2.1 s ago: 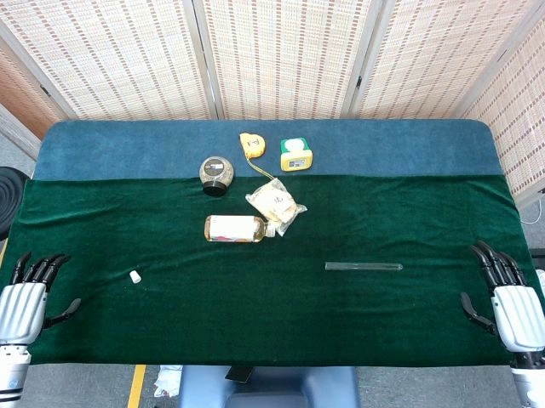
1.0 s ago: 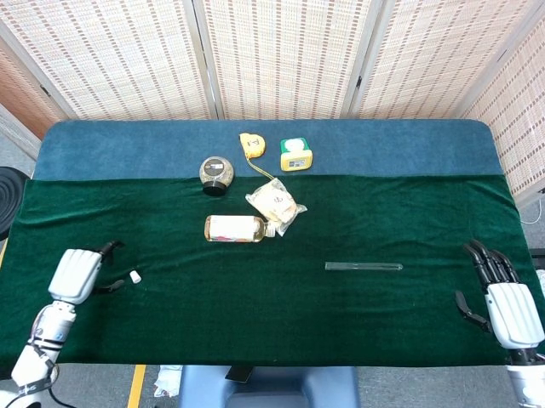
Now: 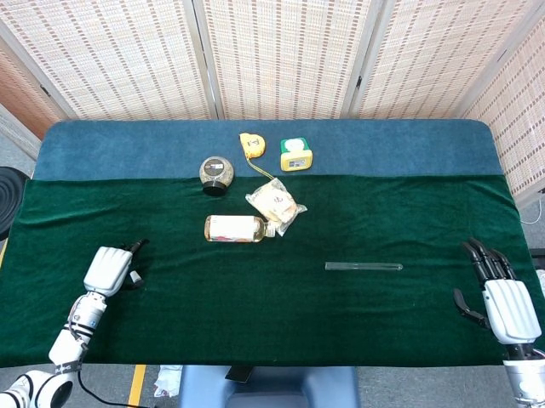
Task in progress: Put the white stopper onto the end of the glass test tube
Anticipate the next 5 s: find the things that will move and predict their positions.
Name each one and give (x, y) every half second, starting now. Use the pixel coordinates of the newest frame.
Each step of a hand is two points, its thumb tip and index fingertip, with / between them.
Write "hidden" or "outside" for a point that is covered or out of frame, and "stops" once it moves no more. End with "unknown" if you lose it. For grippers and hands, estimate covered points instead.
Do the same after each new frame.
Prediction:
white stopper: (135, 276) (133, 274) (129, 268) (127, 266) (127, 267) (127, 266) (127, 266) (127, 266) (127, 266) (127, 265) (126, 262)
left robot hand: (142, 282)/(146, 241) (137, 278)/(139, 237) (131, 270)/(132, 230) (128, 267)/(129, 226) (127, 270)/(128, 230) (127, 276)/(129, 250) (129, 273)/(131, 258) (129, 272)/(131, 259) (129, 271)/(130, 260) (129, 270)/(129, 260) (128, 267)/(128, 257)
right robot hand: (456, 290)/(462, 243) (455, 290)/(462, 243) (455, 290)/(463, 243) (455, 290)/(464, 243) (456, 290)/(465, 243) (455, 290)/(463, 243) (455, 290)/(462, 244) (455, 287)/(462, 241) (455, 288)/(462, 242) (455, 289)/(462, 242) (435, 285)/(436, 242)

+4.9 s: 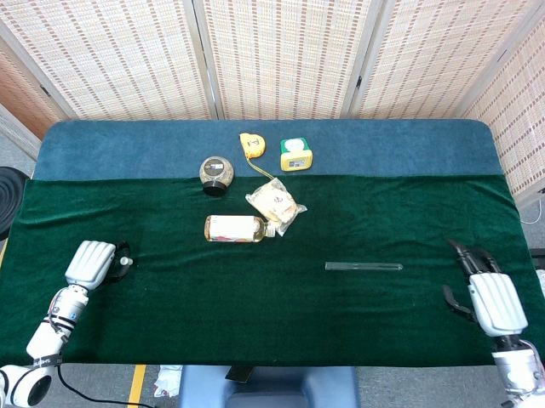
white stopper: (126, 261) (125, 265) (128, 271) (128, 272) (127, 272) (126, 271) (133, 260) (162, 260) (189, 265) (203, 268) (206, 268)
glass test tube: (364, 266) (364, 266) (364, 266) (364, 266) (363, 266) (361, 266) (345, 265) (300, 270) (272, 273) (264, 272) (258, 272)
left robot hand: (128, 266)/(129, 256) (127, 270)/(128, 259) (129, 275)/(130, 264) (129, 276)/(130, 265) (129, 276)/(129, 266) (128, 276)/(128, 265) (133, 265)/(132, 254) (160, 265)/(160, 253) (186, 270)/(187, 258) (200, 273)/(201, 260) (203, 274)/(204, 261)
right robot hand: (445, 286)/(448, 240) (398, 279)/(390, 251) (380, 273)/(376, 256) (373, 271)/(369, 258) (370, 271)/(367, 259) (367, 270)/(365, 259) (353, 270)/(350, 259) (306, 274)/(305, 263) (278, 277)/(277, 266) (270, 276)/(269, 266) (264, 276)/(263, 265)

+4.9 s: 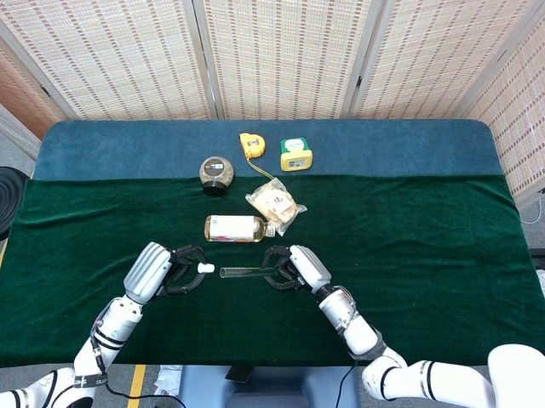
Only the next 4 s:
white stopper: (206, 268) (207, 270) (208, 271) (209, 272) (209, 272) (209, 273) (222, 272) (245, 274) (244, 273)
glass test tube: (259, 272) (256, 271) (254, 271) (252, 271) (250, 271) (249, 271) (261, 269) (281, 269) (279, 266)
left robot hand: (203, 274)/(204, 261) (204, 275)/(205, 263) (205, 276)/(205, 264) (206, 277)/(205, 265) (208, 277)/(207, 265) (206, 276)/(208, 266) (191, 272)/(198, 235) (162, 268)/(163, 230) (148, 267)/(145, 224)
right robot hand: (265, 276)/(264, 265) (262, 275)/(260, 265) (259, 276)/(258, 265) (258, 276)/(256, 265) (255, 276)/(253, 265) (255, 276)/(253, 265) (269, 272)/(267, 262) (290, 272)/(288, 261) (295, 275)/(290, 243)

